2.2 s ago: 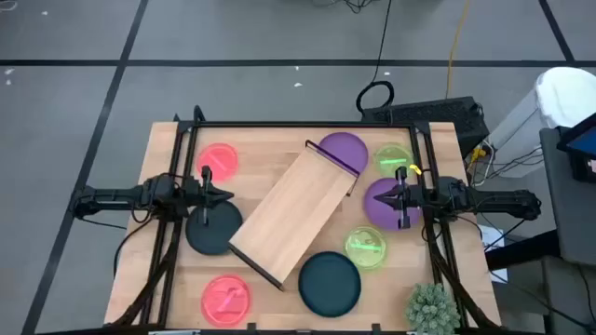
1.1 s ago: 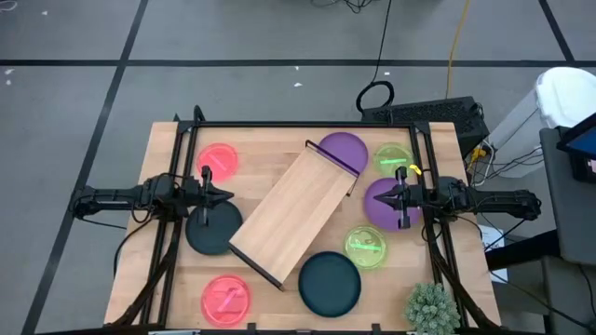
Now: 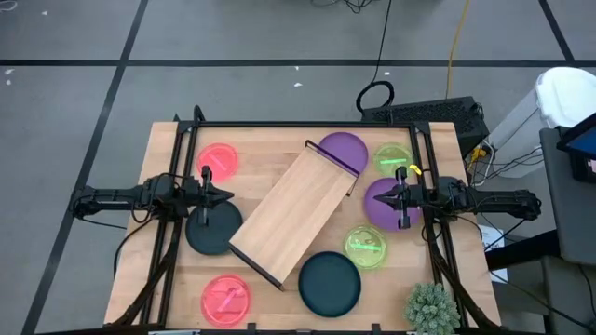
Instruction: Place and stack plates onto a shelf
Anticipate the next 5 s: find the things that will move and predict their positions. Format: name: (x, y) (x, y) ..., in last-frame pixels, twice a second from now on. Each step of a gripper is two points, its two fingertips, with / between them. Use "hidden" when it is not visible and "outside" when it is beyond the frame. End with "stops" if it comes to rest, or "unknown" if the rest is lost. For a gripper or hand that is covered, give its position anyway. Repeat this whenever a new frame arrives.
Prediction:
robot's left gripper: (233, 196)/(233, 197) (234, 196)/(233, 197) (234, 196)/(233, 197) (234, 196)/(233, 197) (233, 196)/(233, 197) (234, 196)/(233, 197) (234, 196)/(233, 197) (234, 196)/(233, 197) (233, 196)/(233, 197) (226, 181)/(226, 182) (222, 165)/(222, 165)
robot's right gripper: (372, 200)/(372, 200) (372, 200)/(372, 200) (372, 200)/(372, 199) (372, 200)/(372, 200) (378, 193)/(378, 193) (375, 184)/(375, 184) (378, 172)/(378, 172) (373, 171)/(373, 171) (365, 181)/(365, 181) (369, 195)/(369, 195) (367, 200)/(367, 200)

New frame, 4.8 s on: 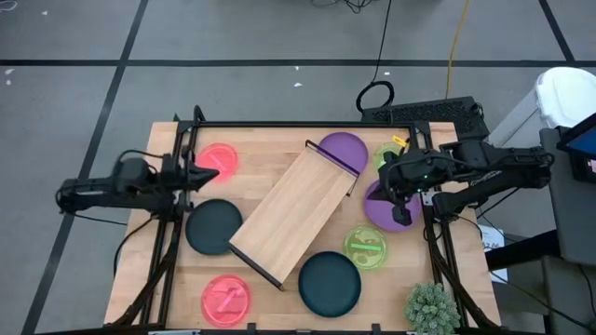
robot's left gripper: (220, 172)/(220, 173) (230, 157)/(230, 157) (252, 165)/(252, 166) (265, 185)/(265, 185) (270, 204)/(270, 204) (274, 204)/(274, 204) (275, 202)/(275, 202) stops
robot's right gripper: (367, 199)/(367, 199) (366, 200)/(366, 200) (372, 214)/(372, 214) (359, 247)/(359, 247) (366, 266)/(366, 266) (355, 277)/(359, 274) (355, 278)/(360, 275) (355, 277)/(358, 276) (356, 275)/(356, 275) (352, 279)/(352, 279) (357, 267)/(357, 267)

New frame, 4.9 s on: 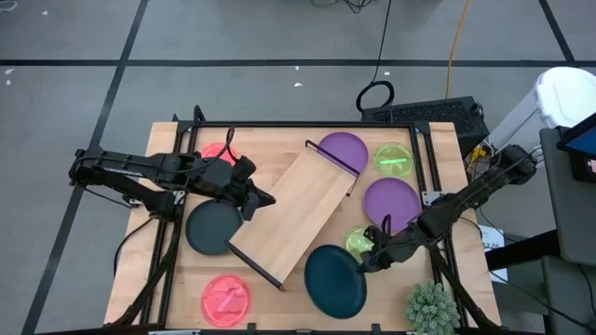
dark teal plate: (335, 281) (331, 245) (328, 210) (327, 182) (329, 158) (332, 147) (332, 142) (329, 144) (327, 145) (322, 149) (315, 140)
robot's left gripper: (274, 199)/(276, 201) (278, 193)/(283, 199) (285, 185)/(290, 190) (289, 169)/(294, 176) (294, 152)/(301, 160) (296, 145)/(300, 149) (299, 139)/(299, 139) (301, 140)/(301, 140) (296, 135)/(296, 135) (289, 138)/(290, 138) (291, 135)/(291, 135)
robot's right gripper: (357, 272)/(357, 272) (358, 245)/(358, 245) (351, 210)/(351, 210) (350, 184)/(350, 184) (353, 165)/(353, 165) (357, 155)/(357, 155) (356, 155)/(356, 155) (348, 158)/(356, 158) (350, 161)/(360, 161) (350, 172)/(359, 169) (354, 182)/(363, 175)

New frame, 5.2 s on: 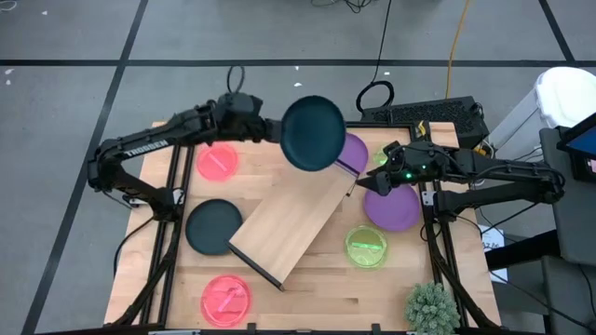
dark teal plate: (313, 133) (302, 136) (302, 146) (306, 160) (312, 167) (318, 173) (320, 178) (319, 181) (316, 183) stops
robot's left gripper: (281, 127)/(281, 127) (273, 132)/(274, 132) (273, 141)/(274, 141) (280, 155)/(281, 155) (285, 162)/(285, 162) (292, 166)/(293, 166) (293, 171)/(294, 171) (293, 171)/(294, 171) (290, 172)/(291, 172) (288, 171)/(292, 172) (285, 164)/(289, 164)
robot's right gripper: (356, 181)/(365, 174) (360, 178)/(370, 171) (360, 173)/(371, 166) (361, 165)/(373, 160) stops

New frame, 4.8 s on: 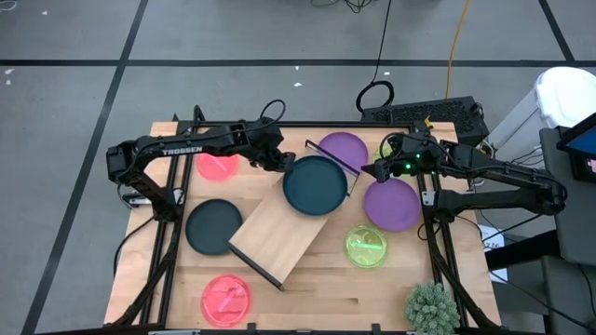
robot's left gripper: (288, 169)/(292, 170) (281, 156)/(285, 156) (281, 160)/(284, 161) (280, 167)/(283, 168) (267, 183)/(269, 185) (255, 196)/(257, 199) stops
robot's right gripper: (361, 167)/(374, 161) (361, 167)/(373, 161) (360, 171)/(372, 169) (362, 192)/(375, 194) (370, 226)/(386, 227) (379, 248)/(398, 248) (377, 250)/(392, 252) (379, 249)/(390, 251) (380, 248)/(388, 249) stops

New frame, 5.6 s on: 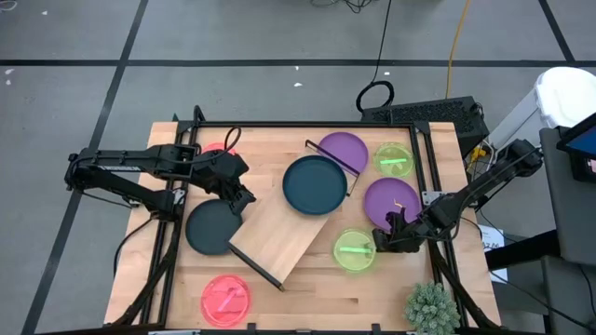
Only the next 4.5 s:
translucent green plate: (355, 250) (350, 253) (339, 252) (327, 250) (313, 247) (295, 241) (280, 240) (278, 235) stops
robot's right gripper: (376, 252)/(376, 252) (372, 254)/(372, 254) (370, 257)/(370, 257) (358, 252)/(358, 252) (336, 254)/(336, 254) (317, 245)/(317, 245) (301, 244)/(301, 244) (301, 237)/(301, 237) stops

